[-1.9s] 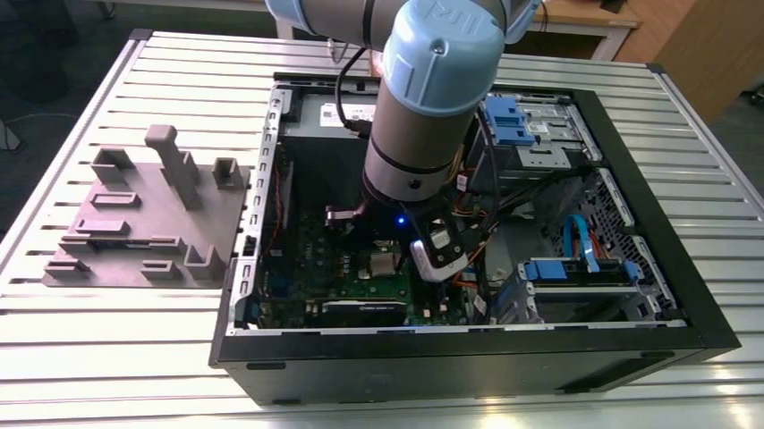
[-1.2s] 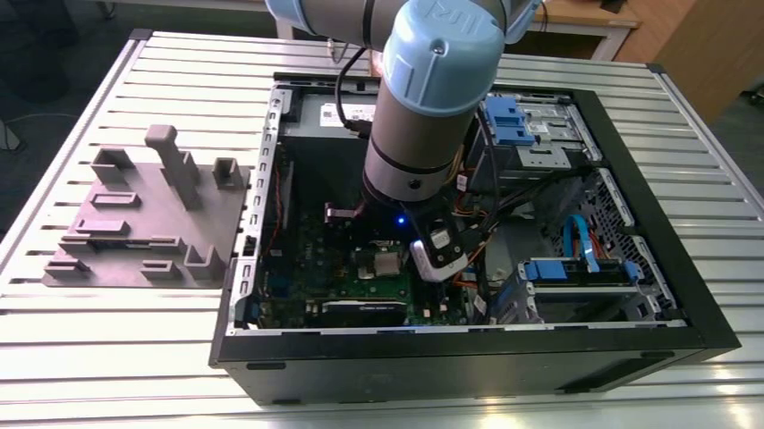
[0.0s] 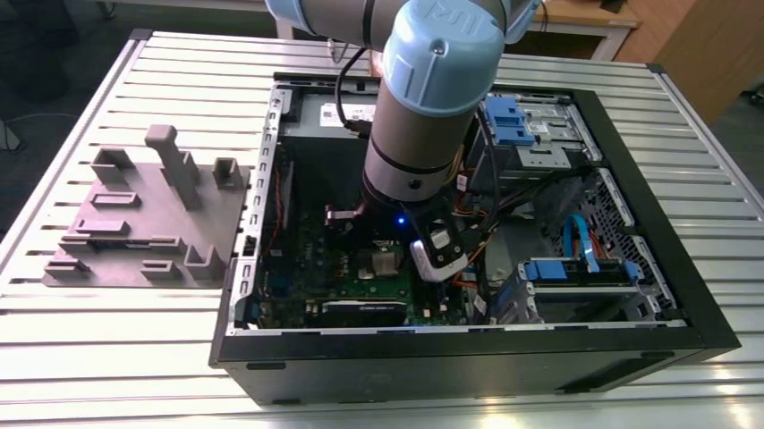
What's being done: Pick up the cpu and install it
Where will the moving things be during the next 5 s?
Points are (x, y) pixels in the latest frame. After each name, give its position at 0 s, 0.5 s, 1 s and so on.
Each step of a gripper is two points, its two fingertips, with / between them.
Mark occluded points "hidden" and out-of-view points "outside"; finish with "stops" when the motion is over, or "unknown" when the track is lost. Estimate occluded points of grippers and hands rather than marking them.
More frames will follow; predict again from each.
gripper: (402, 264)/(354, 263) (400, 265)/(355, 264) (396, 265)/(359, 264) (395, 265)/(360, 265) (393, 266)/(362, 265) (391, 266)/(364, 265) stops

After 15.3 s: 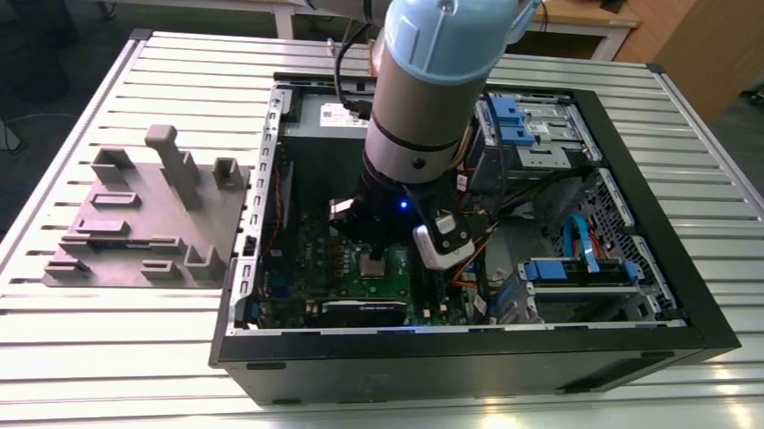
gripper: (378, 257)/(378, 257) (379, 246)/(378, 246) (380, 236)/(379, 236) (380, 236)/(379, 236) (380, 238)/(379, 238) (379, 238)/(379, 238) (381, 228)/(380, 229) (380, 226)/(380, 226) (379, 229)/(378, 229) (377, 231)/(377, 232) (377, 225)/(377, 225)

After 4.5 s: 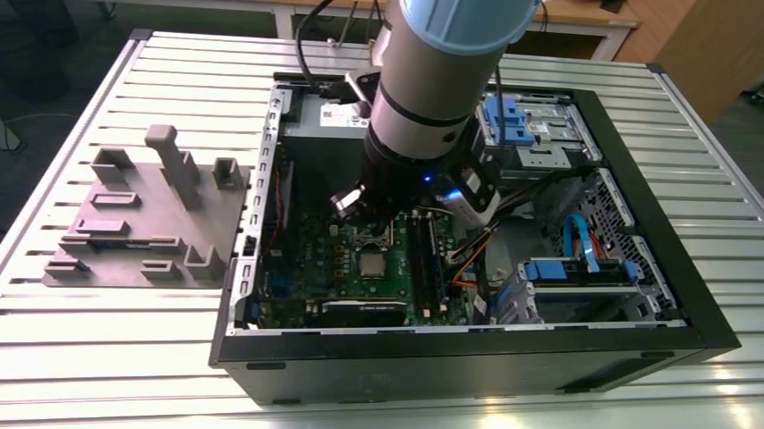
gripper: (377, 231)/(377, 232) (377, 225)/(377, 225) (376, 222)/(375, 222) (374, 225)/(373, 225) (377, 225)/(376, 226) (382, 225)/(381, 225) (386, 221)/(386, 222) (388, 222)/(388, 222) (387, 224)/(387, 225) (391, 225)/(391, 225) (398, 222)/(398, 222)

